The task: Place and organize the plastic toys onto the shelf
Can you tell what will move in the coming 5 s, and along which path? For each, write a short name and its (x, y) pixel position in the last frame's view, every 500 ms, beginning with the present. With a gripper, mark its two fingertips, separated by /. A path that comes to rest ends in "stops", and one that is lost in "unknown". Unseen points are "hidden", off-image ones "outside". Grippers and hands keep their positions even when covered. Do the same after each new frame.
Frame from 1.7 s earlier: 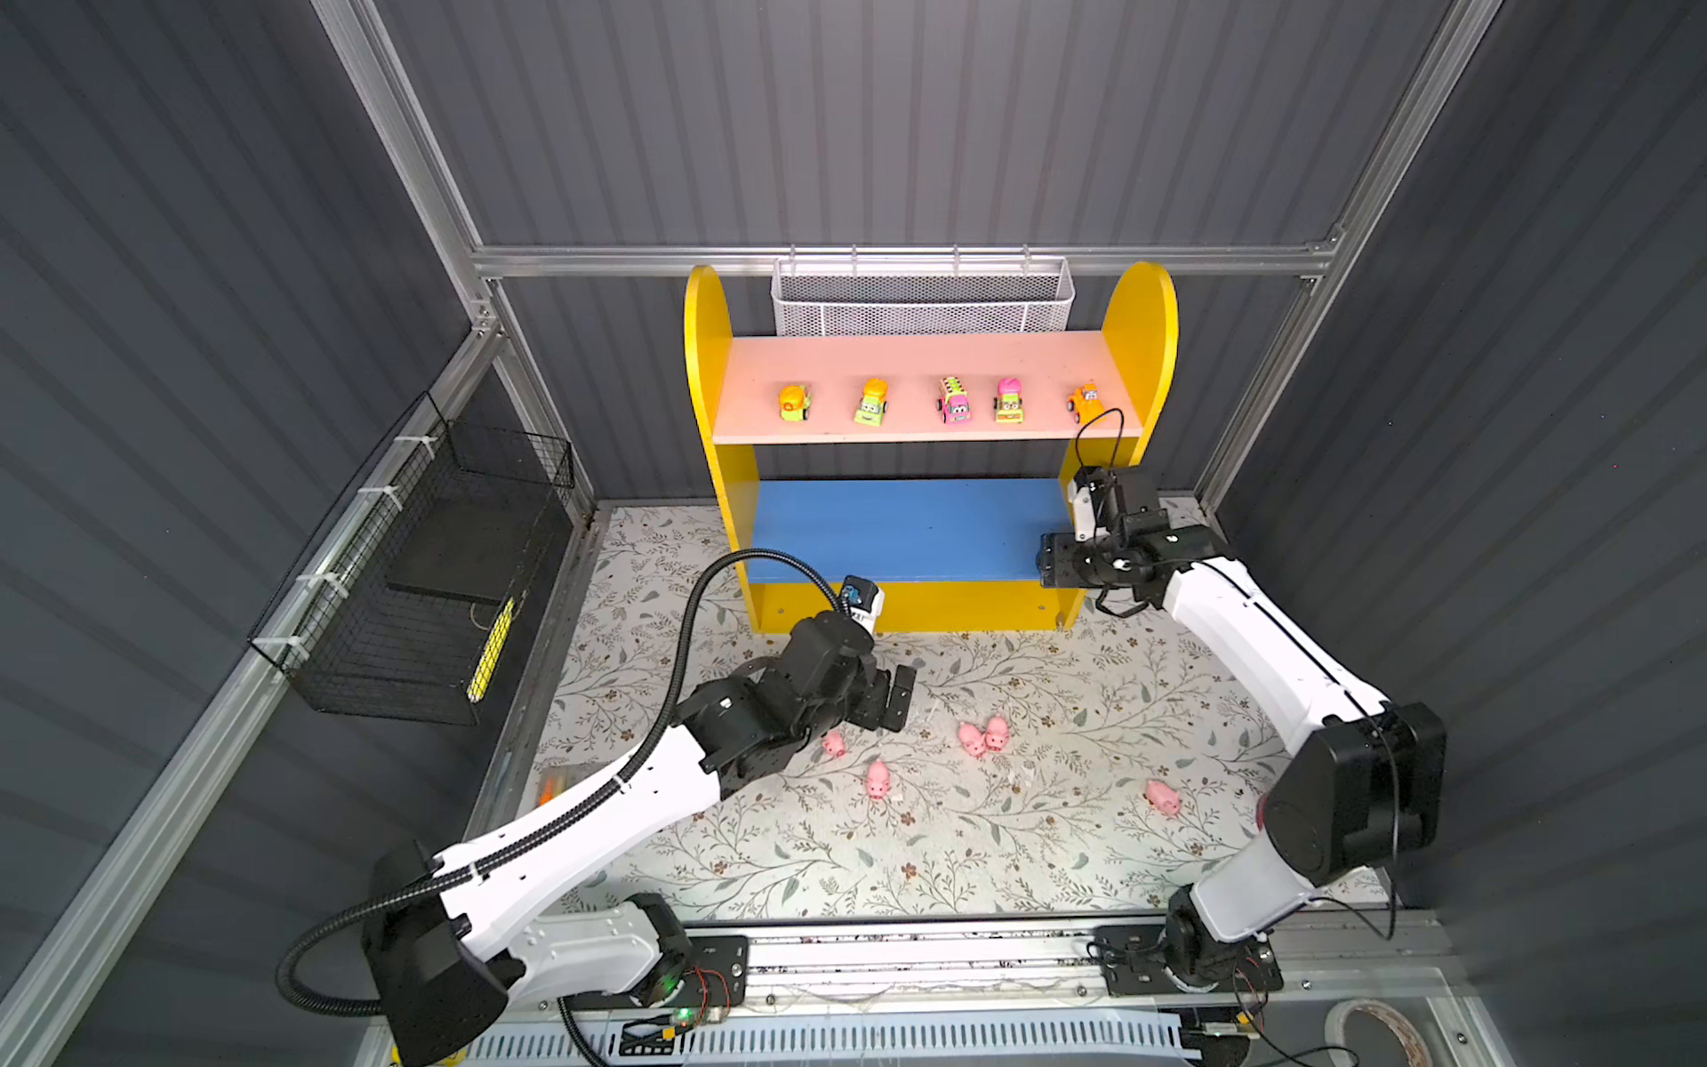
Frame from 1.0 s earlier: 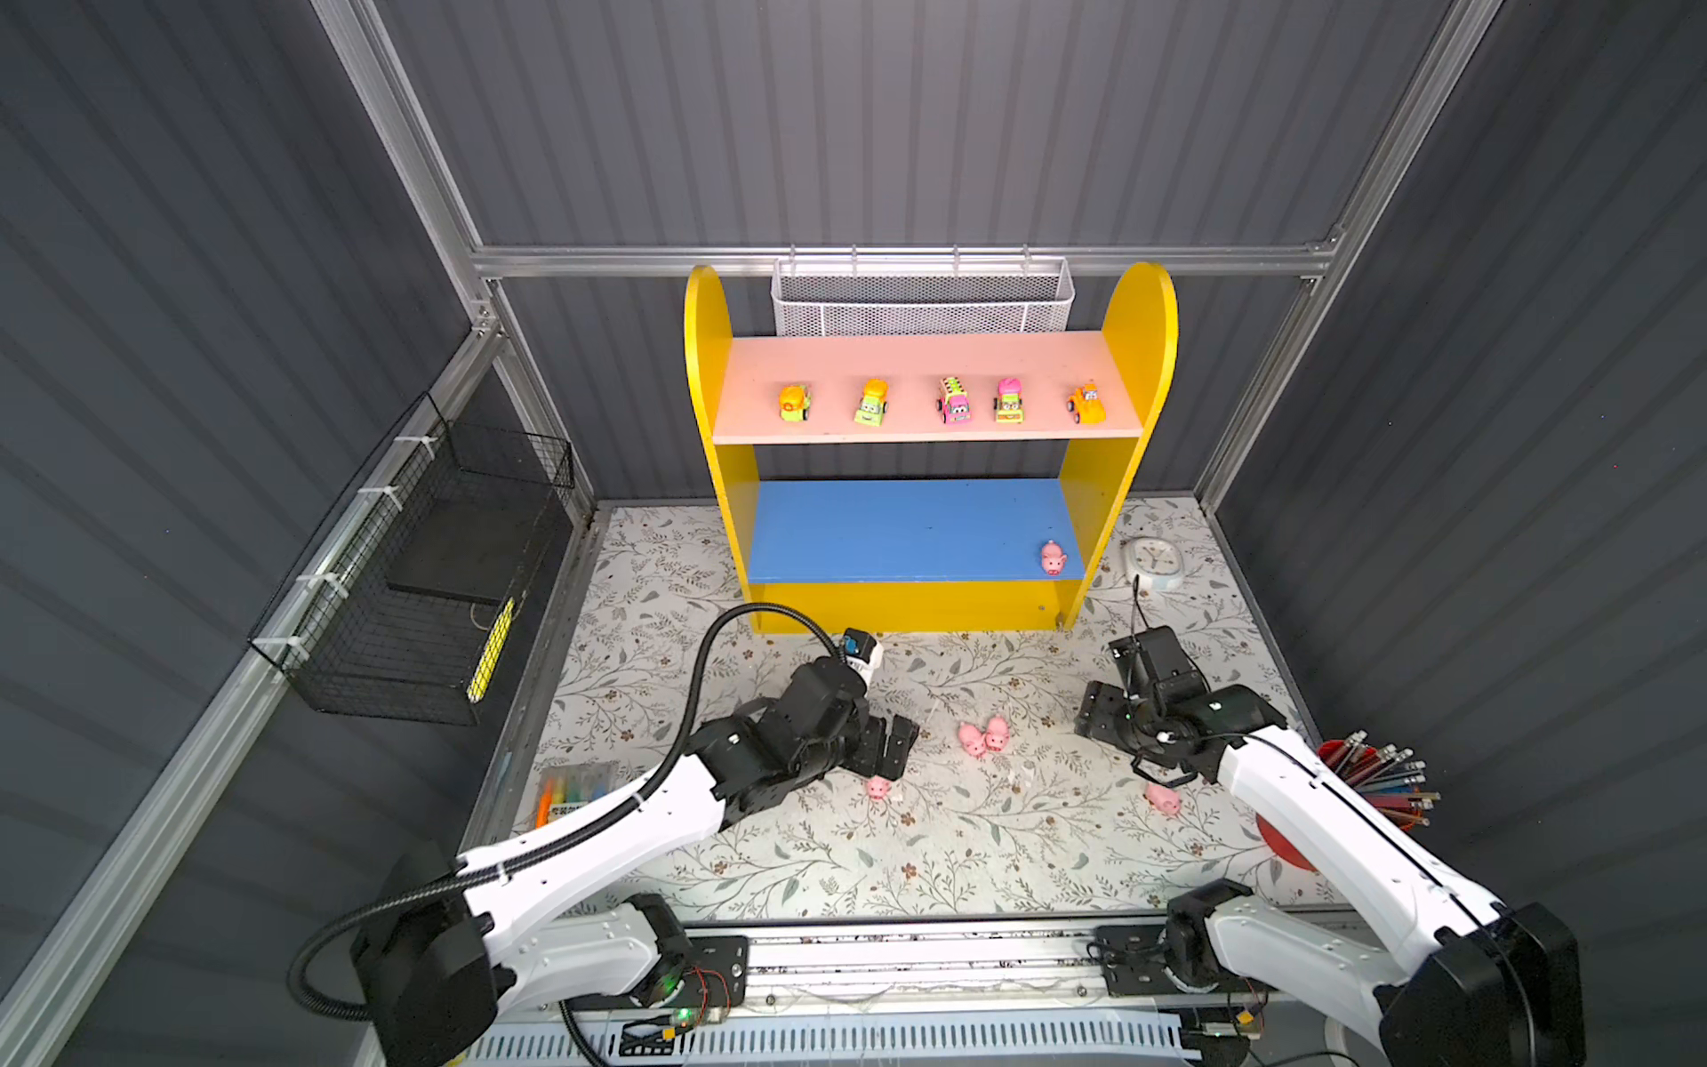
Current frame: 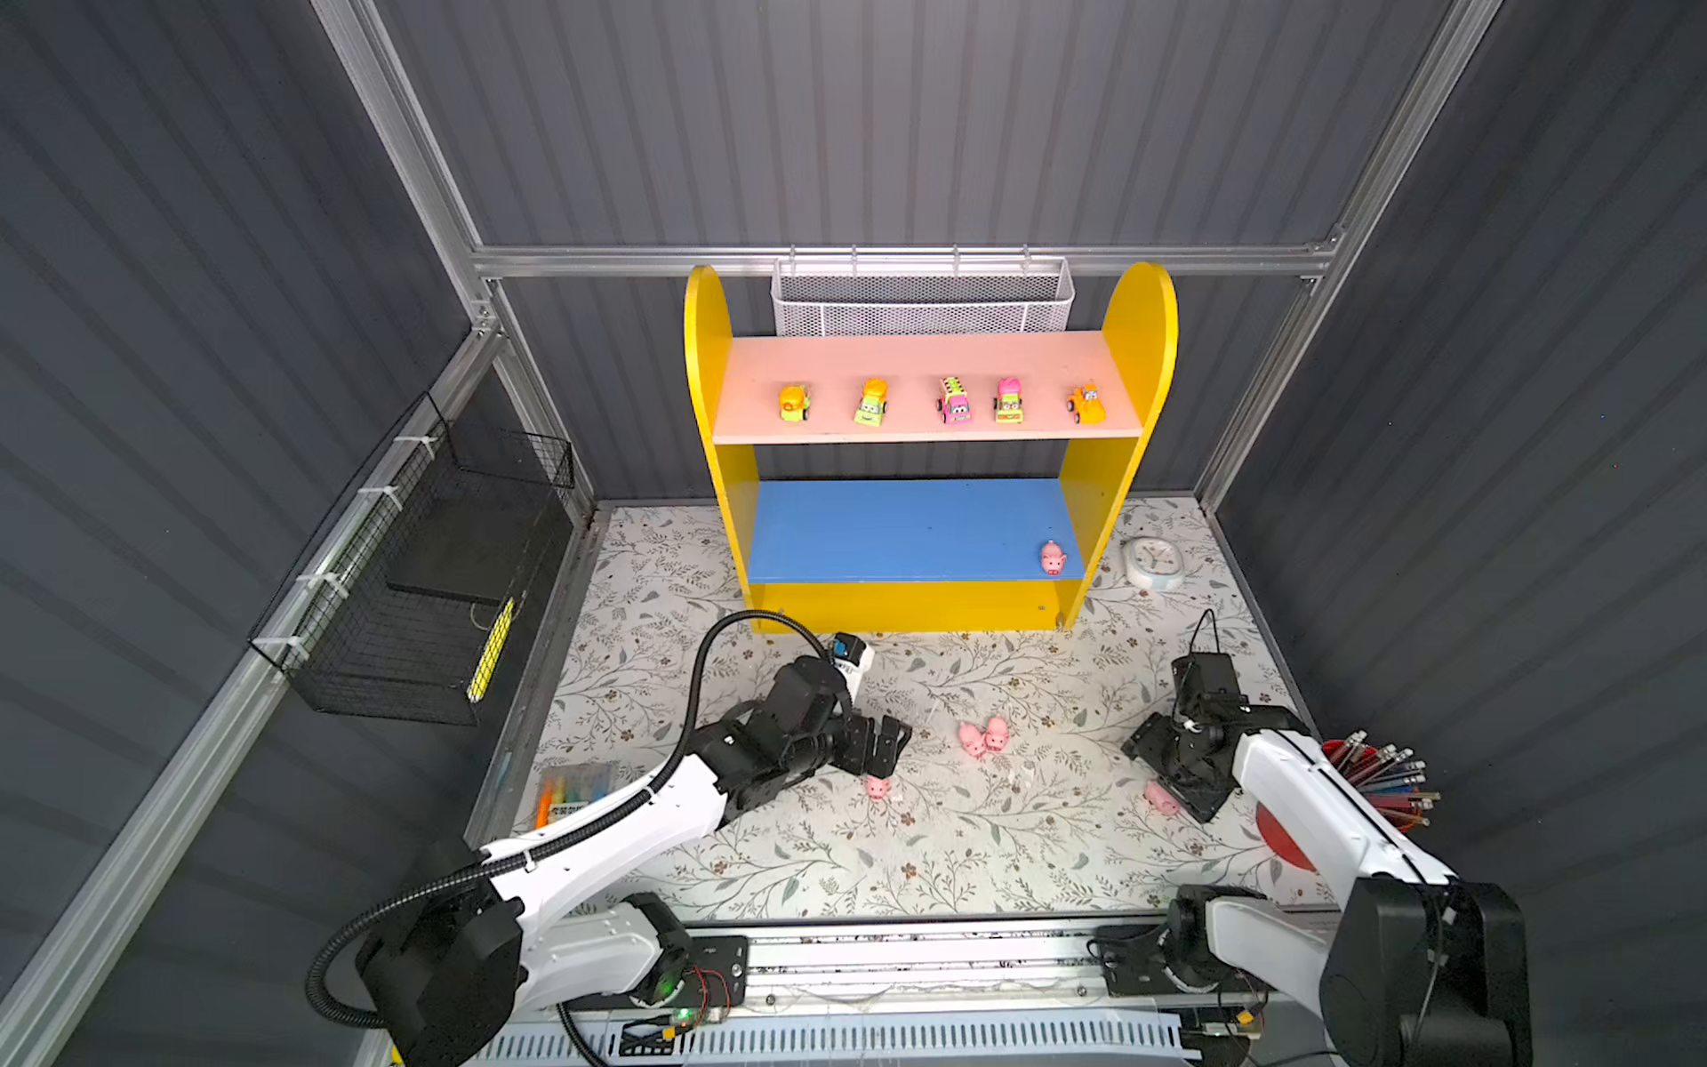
pink toy pig: (1160, 795) (1152, 793) (1148, 790) (1147, 787) (1136, 784) (1126, 787) (1115, 787) (1115, 787) (1112, 781) (1104, 765) (1091, 710)
robot's left gripper: (849, 711)/(909, 732) (842, 716)/(902, 737) (836, 715)/(896, 737) (831, 718)/(892, 740) (822, 720)/(884, 742) (819, 723)/(881, 743) (813, 723)/(876, 742) (810, 723)/(874, 742) (805, 720)/(870, 738) (799, 714)/(866, 731) (796, 709)/(864, 725)
robot's right gripper: (1134, 756)/(1182, 800) (1117, 755)/(1162, 799) (1116, 759)/(1166, 799) (1121, 750)/(1174, 787) (1102, 742)/(1152, 779) (1094, 754)/(1142, 793) (1078, 769)/(1129, 805) (1101, 767)/(1141, 789) (1097, 773)/(1129, 790) (1097, 775)/(1121, 787) (1083, 704)/(1105, 712)

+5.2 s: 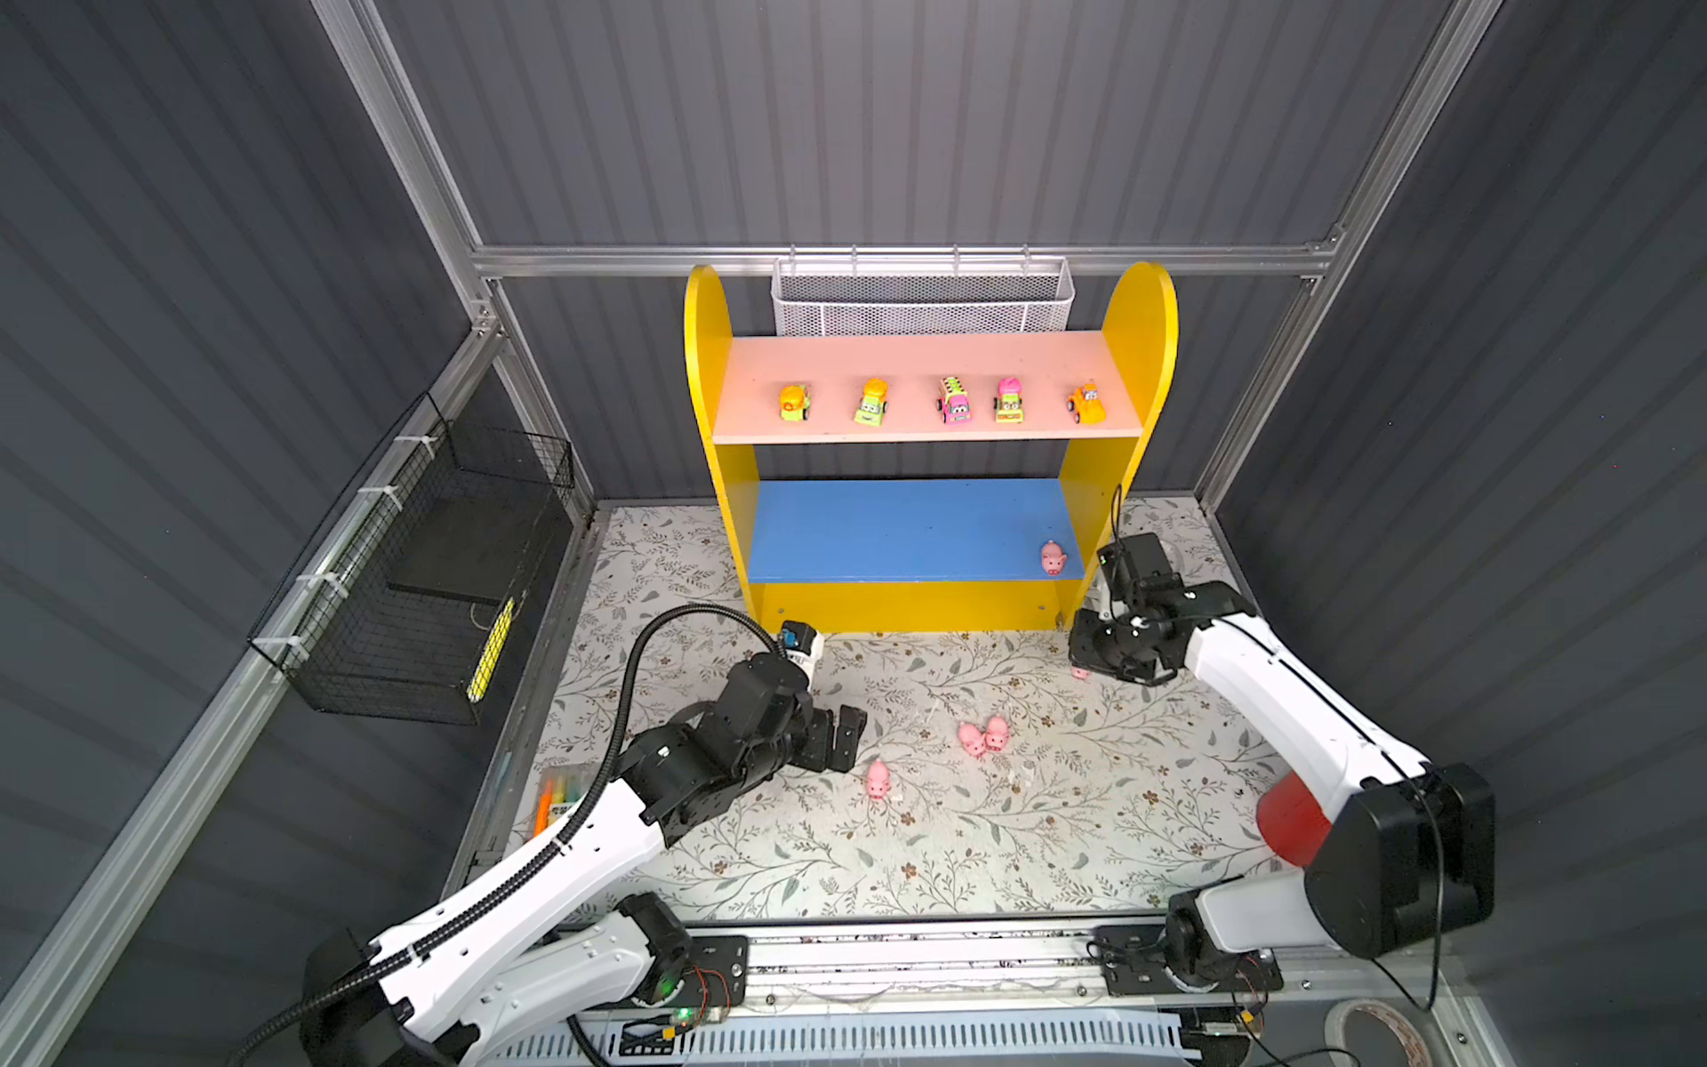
pink toy pig: (1083, 664) hidden hidden (1027, 571) hidden hidden hidden hidden hidden (1016, 552) (1016, 552)
robot's left gripper: (795, 701)/(864, 718) (814, 666)/(883, 685) (822, 660)/(891, 680) (810, 661)/(880, 679) (810, 661)/(881, 676) (815, 658)/(886, 673) (818, 659)/(888, 675) (816, 659)/(887, 675) (806, 657)/(877, 674) (791, 698)/(859, 713) (789, 709)/(857, 722)
robot's right gripper: (1069, 655)/(1090, 661) (1025, 567)/(1045, 569) (1015, 547)/(1033, 548) (1010, 559)/(1028, 559) (1008, 539)/(1026, 540) (1006, 542)/(1025, 543) (1003, 547)/(1026, 548) (998, 546)/(1028, 548) (995, 552)/(1039, 554) (999, 648)/(1042, 649) (991, 682)/(1035, 685)

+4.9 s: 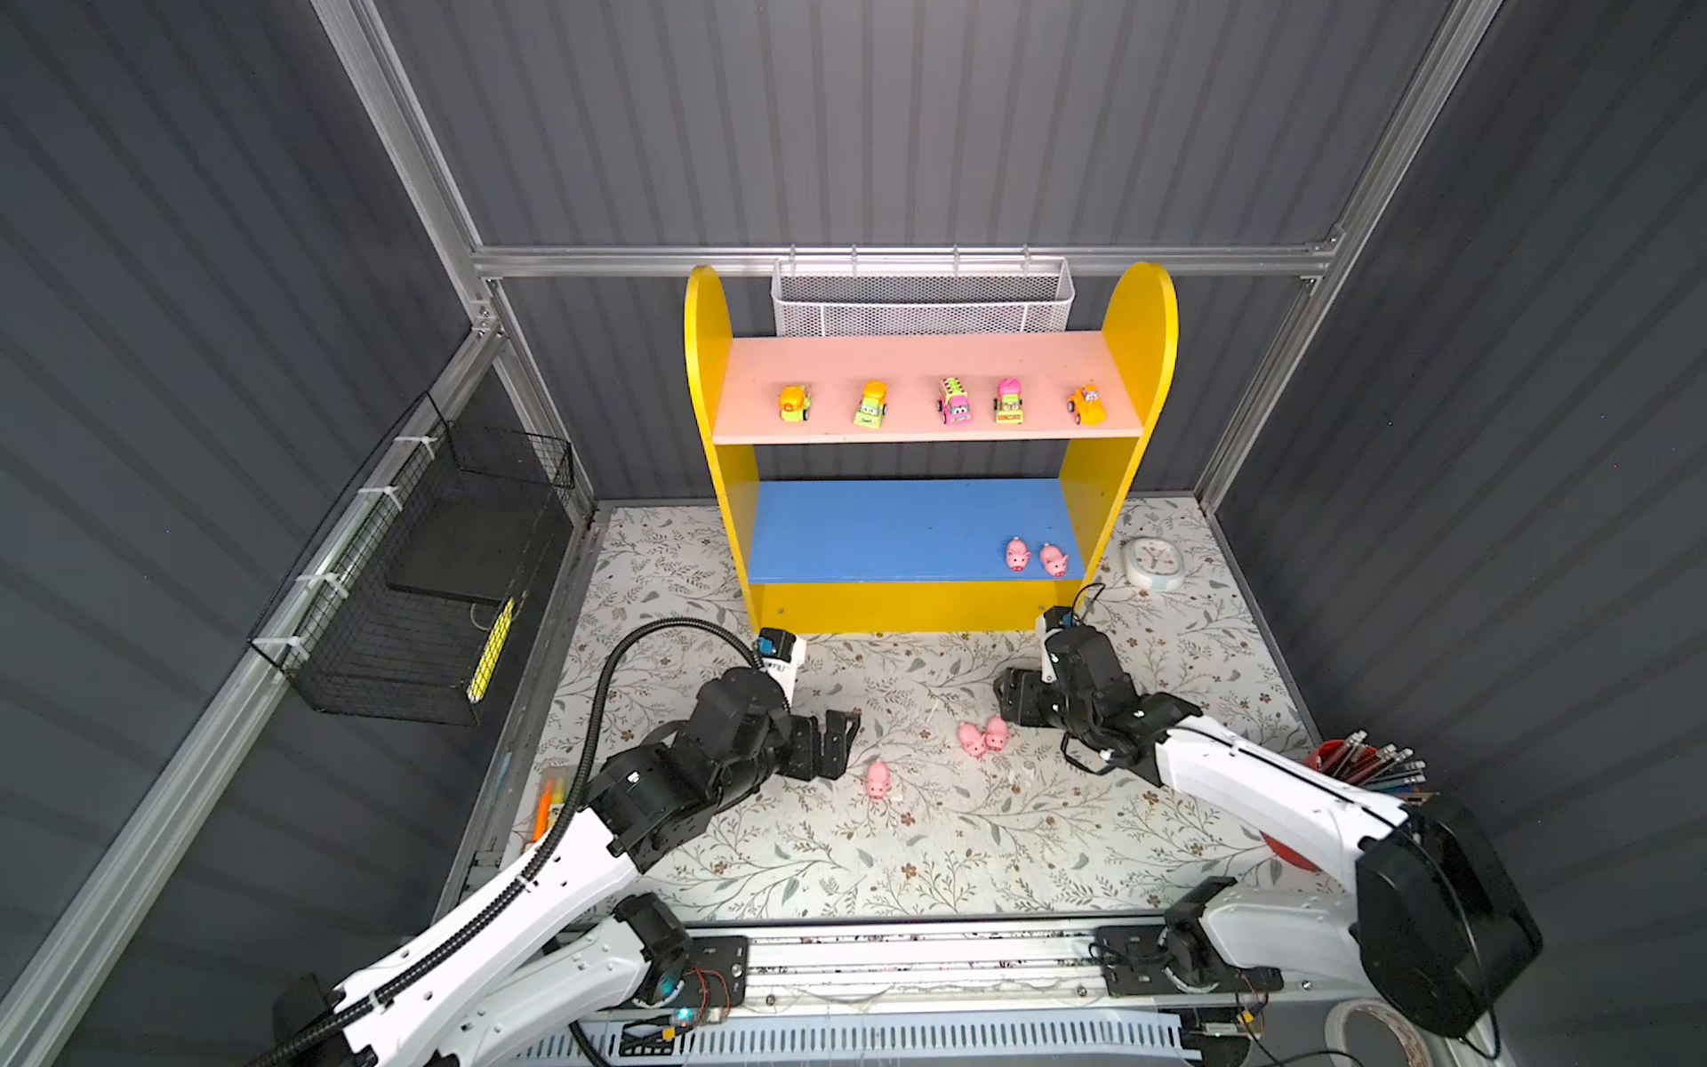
robot's left gripper: (789, 707)/(857, 720) (788, 711)/(856, 723) (794, 747)/(857, 755) (800, 753)/(863, 760) (800, 743)/(865, 751) (800, 742)/(865, 751) (800, 738)/(865, 747) (795, 730)/(862, 741) (794, 724)/(861, 738) stops
robot's right gripper: (994, 686)/(1038, 688) (992, 678)/(1037, 681) (991, 729)/(1031, 733) (989, 738)/(1026, 742) (983, 733)/(1018, 736) (988, 728)/(1014, 731) (989, 726)/(1008, 727) (987, 698)/(1005, 699) (985, 671)/(1004, 671) (987, 658)/(1005, 659) (988, 657)/(1005, 658)

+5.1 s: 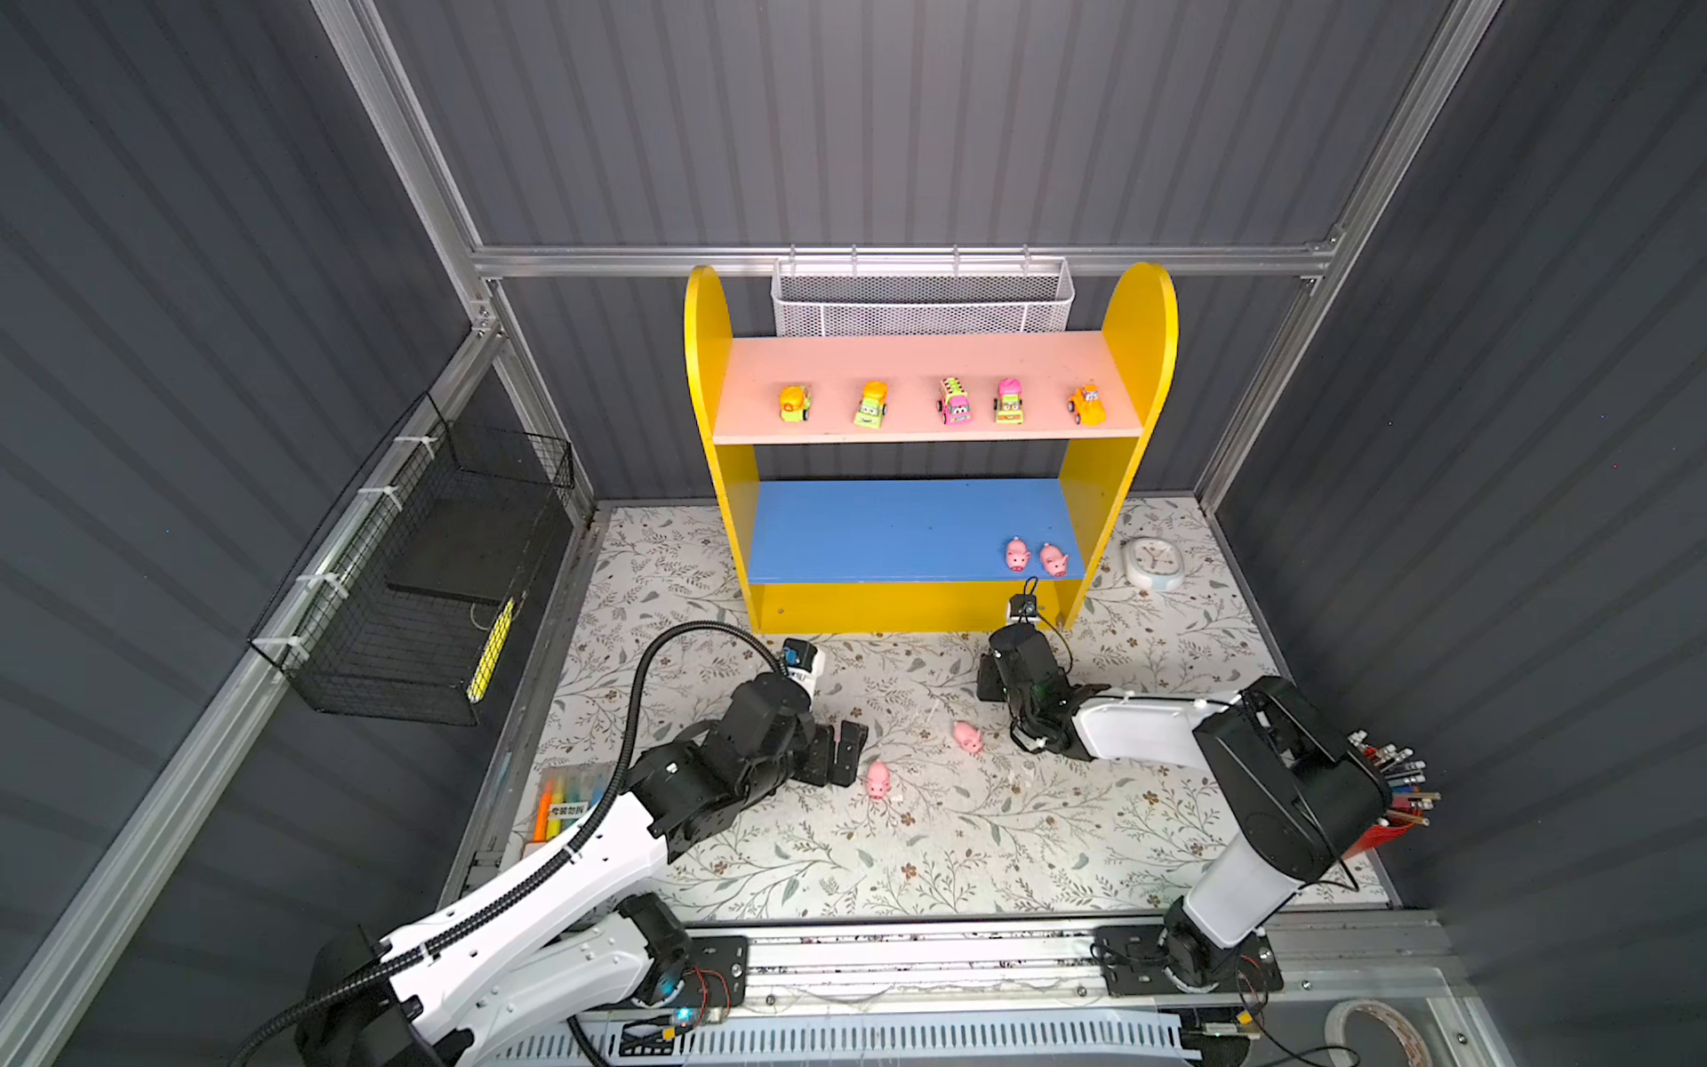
robot's left gripper: (799, 715)/(866, 732) (796, 714)/(864, 731) (792, 710)/(860, 727) (792, 708)/(860, 725) (799, 693)/(868, 710) (803, 684)/(872, 702) (804, 683)/(874, 701) (802, 681)/(871, 699) (802, 680)/(872, 698) (797, 677)/(868, 694) (785, 712)/(852, 722)
robot's right gripper: (988, 655)/(1006, 656) (992, 655)/(1009, 656) (995, 651)/(1013, 651) (989, 617)/(1009, 615) (971, 582)/(990, 579) (972, 556)/(990, 554) (967, 559)/(986, 557) (966, 552)/(986, 551) (958, 555)/(994, 552) (960, 536)/(1001, 532) (961, 650)/(1001, 643)

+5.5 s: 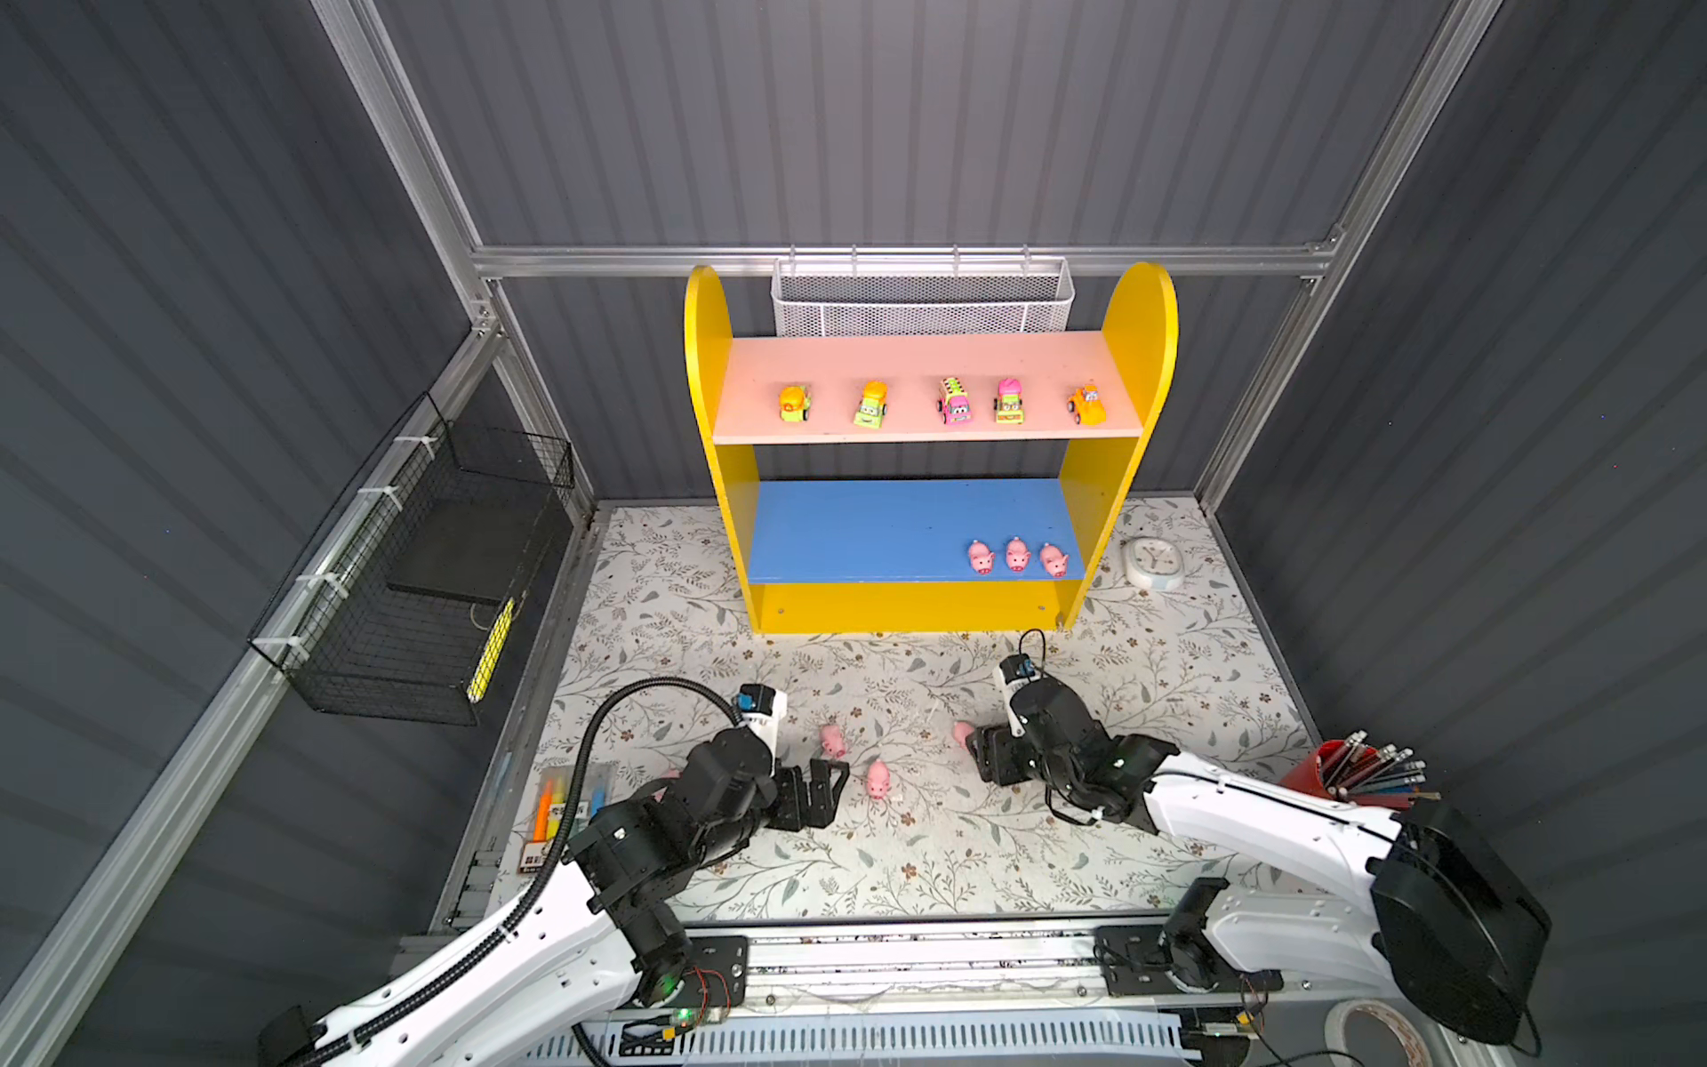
pink toy pig: (965, 736) (965, 736) hidden hidden hidden (936, 622) hidden hidden hidden hidden hidden
robot's left gripper: (784, 764)/(847, 770) (787, 767)/(851, 773) (786, 767)/(851, 772) (787, 768)/(852, 774) (789, 758)/(855, 765) (792, 718)/(862, 730) (795, 684)/(867, 700) stops
robot's right gripper: (966, 742)/(1008, 733) (952, 752)/(991, 743) (946, 745)/(978, 736) (948, 744)/(970, 737) (950, 727)/(966, 723) (932, 631)/(950, 627) (941, 577)/(959, 575) (936, 561)/(954, 561) (938, 558)/(958, 558) (932, 558)/(960, 558) (923, 556)/(960, 556)

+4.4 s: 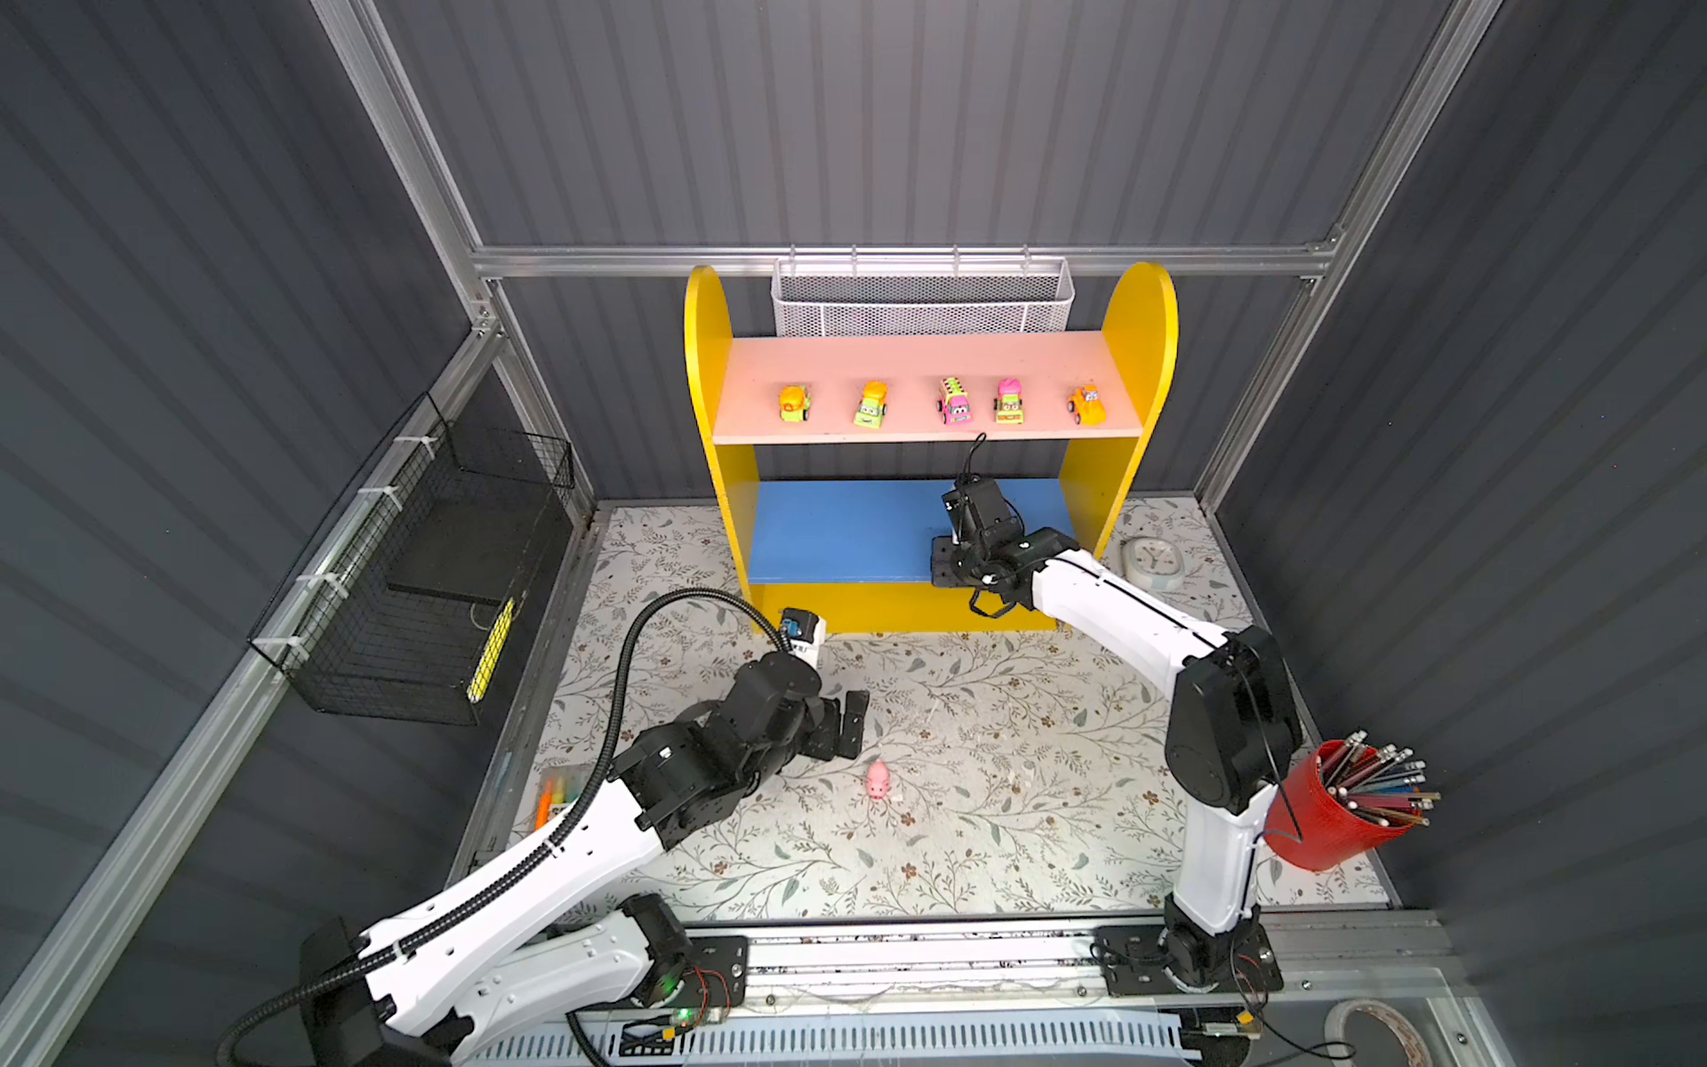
robot's left gripper: (795, 681)/(867, 698) (794, 680)/(867, 698) (781, 686)/(855, 700) (765, 749)/(832, 749) (771, 789)/(827, 783) (782, 775)/(817, 769) (804, 739)/(832, 734) (826, 721)/(852, 717) (843, 721)/(876, 718) stops
robot's right gripper: (934, 559)/(958, 558) (925, 555)/(960, 555) (930, 569)/(972, 568) (941, 653)/(989, 647) (938, 725)/(984, 715) (945, 717)/(992, 710) (965, 711)/(1013, 705) (977, 710)/(1025, 706) (1000, 704)/(1048, 703) (1004, 710)/(1055, 709) (1020, 714)/(1071, 714)

